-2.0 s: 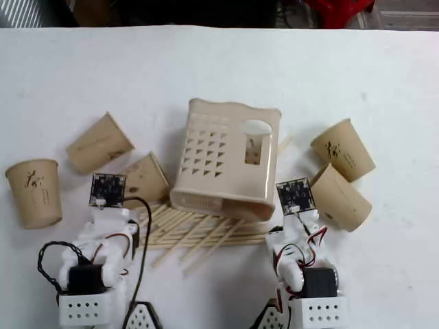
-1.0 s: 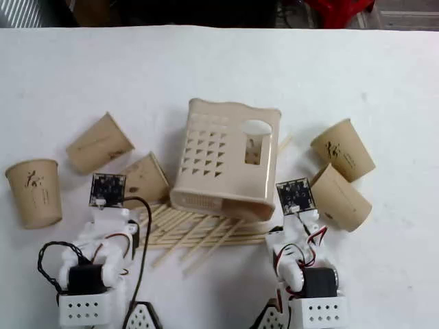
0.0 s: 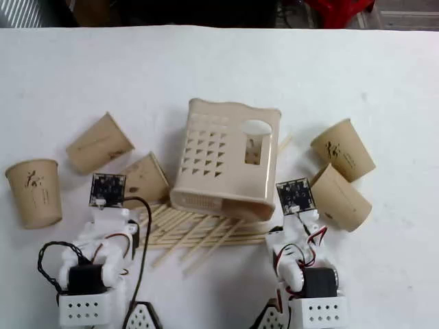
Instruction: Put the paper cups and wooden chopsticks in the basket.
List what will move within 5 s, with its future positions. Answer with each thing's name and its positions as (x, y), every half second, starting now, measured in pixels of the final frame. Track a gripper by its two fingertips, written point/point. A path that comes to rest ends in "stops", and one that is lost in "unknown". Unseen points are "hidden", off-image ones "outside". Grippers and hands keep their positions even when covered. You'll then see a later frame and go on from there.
beige plastic basket: (227, 160) (227, 160) (227, 160) (227, 160) (228, 161) (228, 161) (225, 139) (222, 98) (224, 78) (228, 79) (232, 80)
brown paper cup: (344, 151) (344, 151) (344, 151) (344, 151) (345, 150) (345, 150) (366, 141) (373, 138) stops
right gripper: (278, 228)/(290, 225) (303, 213)/(330, 203) (328, 198)/(369, 182) (310, 179)/(351, 163) (281, 160)/(317, 144) (252, 140)/(284, 126) (260, 109)/(289, 103) (262, 57)/(286, 57) (263, 35)/(283, 35) (266, 40)/(284, 37) (269, 46)/(286, 40)

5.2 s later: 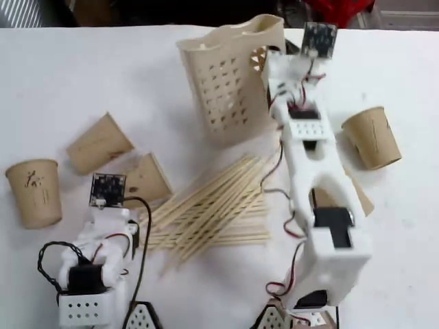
beige plastic basket: (233, 81) (231, 86) (228, 92) (231, 99) (241, 108) (253, 117) (258, 121) stops
right gripper: (270, 48)/(286, 41) (269, 59)/(284, 50) (269, 70)/(283, 59) (272, 86)/(288, 77) (280, 107)/(303, 110) (286, 131)/(321, 131) (283, 152)/(328, 146) (283, 161)/(337, 152) (289, 140)/(345, 132) (294, 110)/(346, 102) (298, 108)/(332, 98)

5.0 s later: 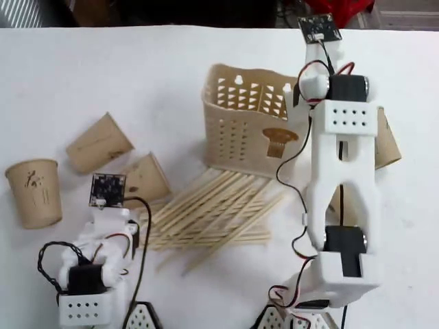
beige plastic basket: (259, 121) (240, 110) (222, 99) (226, 116) (219, 123) (224, 111) (228, 110) stops
brown paper cup: (341, 193) (341, 193) (341, 193) (341, 193) (341, 193) (341, 193) (341, 193) (341, 193) (339, 194) (336, 198) (332, 202)
right gripper: (298, 108)/(332, 98) (279, 94)/(302, 86) (259, 80)/(272, 74) (269, 108)/(279, 105) (265, 119)/(276, 116) (269, 101)/(282, 99) (292, 101)/(322, 98) (319, 126)/(352, 125) (318, 154)/(350, 154) (321, 164)/(350, 164) (323, 173)/(350, 173)

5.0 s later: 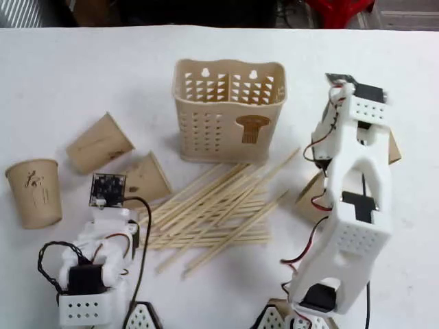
brown paper cup: (332, 202) (330, 204) (329, 204) (322, 209) (321, 183) (310, 132) (288, 77) (257, 71) (268, 69) (266, 76) (261, 94)
right gripper: (323, 173)/(350, 173) (320, 168)/(347, 168) (315, 180)/(342, 174) (321, 187)/(337, 184) (337, 166)/(345, 166) (334, 121)/(343, 121) (317, 69)/(328, 69) (282, 60)/(294, 60) (292, 61)/(301, 62) (291, 75)/(301, 75) (275, 76)/(325, 71)

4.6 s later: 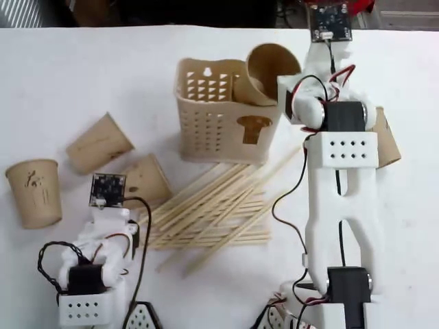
brown paper cup: (265, 77) (259, 98) stops
brown paper cup: (372, 138) (372, 138) hidden (372, 138) (372, 138) (369, 139) (366, 141) (366, 141) (365, 144) (368, 150) (371, 157)
right gripper: (291, 77)/(301, 77) (272, 76)/(331, 69) (345, 90)/(405, 97) (358, 99)/(401, 109) (365, 110)/(398, 118) (365, 119)/(393, 124) (363, 120)/(391, 126) (364, 118)/(390, 125) (359, 118)/(385, 125) (369, 124)/(387, 128) (379, 129)/(389, 132)

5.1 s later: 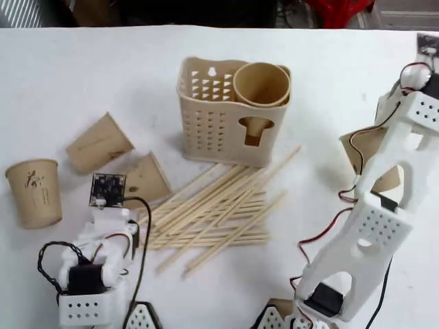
brown paper cup: (372, 158) (305, 96) (252, 50) (256, 72) (260, 89) stops
left gripper: (118, 214)/(112, 214) (118, 214)/(112, 214) (118, 214)/(112, 214) (118, 214)/(112, 214) (118, 214)/(112, 214) (118, 214)/(112, 214) (118, 214)/(112, 214) (84, 211)/(78, 212) (42, 208)/(35, 211) (21, 199)/(11, 204) (31, 181)/(14, 190)
right gripper: (381, 130)/(389, 132) (322, 65)/(331, 61) (275, 18)/(285, 11) (277, 48)/(291, 43) (281, 84)/(297, 81) (291, 144)/(306, 140) (301, 205)/(314, 199) (302, 223)/(313, 218) (300, 231)/(311, 227) (300, 236)/(309, 232) (300, 236)/(309, 232)

